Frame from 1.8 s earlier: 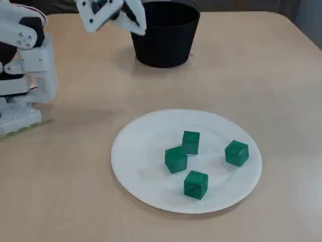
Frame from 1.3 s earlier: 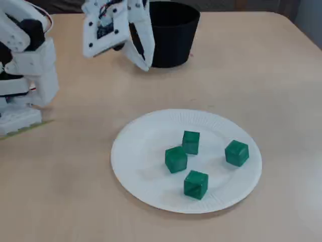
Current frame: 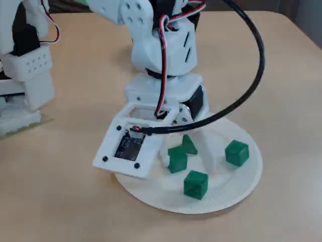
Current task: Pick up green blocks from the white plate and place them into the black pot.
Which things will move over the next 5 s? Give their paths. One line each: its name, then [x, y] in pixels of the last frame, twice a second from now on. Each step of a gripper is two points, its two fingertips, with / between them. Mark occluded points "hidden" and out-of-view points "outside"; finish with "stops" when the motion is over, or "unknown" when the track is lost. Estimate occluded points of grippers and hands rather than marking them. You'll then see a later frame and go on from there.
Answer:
green block: [196, 185] [209, 131] [222, 77] [235, 23] hidden hidden hidden hidden hidden hidden hidden
gripper: [168, 165]/[208, 174] [183, 184]/[217, 192] [198, 184]/[212, 187] [232, 34]/[246, 27] outside [161, 0]/outside [163, 11]/[169, 3] [207, 68]/[207, 68] [220, 112]/[257, 115] [223, 144]/[259, 153] [218, 147]/[252, 157]

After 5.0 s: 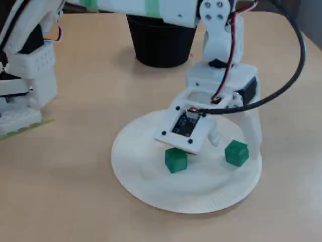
green block: [236, 153] [253, 102] [270, 51] [280, 21] hidden hidden hidden hidden hidden hidden hidden
green block: hidden hidden hidden [191, 142] [191, 142] [191, 142] [191, 142] [191, 142] [191, 142] [191, 142] [196, 134]
gripper: [218, 147]/[252, 157] [224, 151]/[242, 156] [246, 135]/[260, 136] outside outside outside [180, 24]/[180, 24] [176, 93]/[176, 93] [165, 112]/[200, 109] [171, 137]/[213, 138] [184, 146]/[214, 148]

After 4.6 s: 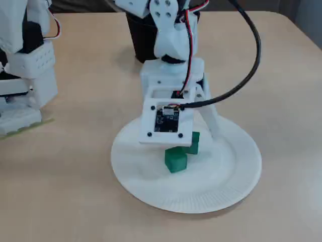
green block: [191, 142] [198, 132] [203, 125] hidden hidden hidden hidden hidden hidden hidden hidden
gripper: [173, 139]/[214, 141] [186, 147]/[200, 148] [209, 109]/[223, 107] outside outside [171, 6]/outside [173, 9]/[175, 6] [166, 62]/[166, 62] [148, 114]/[148, 114] [148, 130]/[168, 154] [168, 149]/[189, 168]

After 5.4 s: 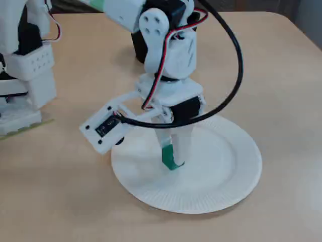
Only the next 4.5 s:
green block: [173, 157] [236, 104] hidden hidden hidden hidden hidden hidden hidden hidden
gripper: [168, 156]/[175, 163] [232, 106]/[245, 104] outside outside outside [161, 4]/outside outside [140, 44]/[140, 44] [131, 81]/[131, 81] [129, 91]/[129, 91]

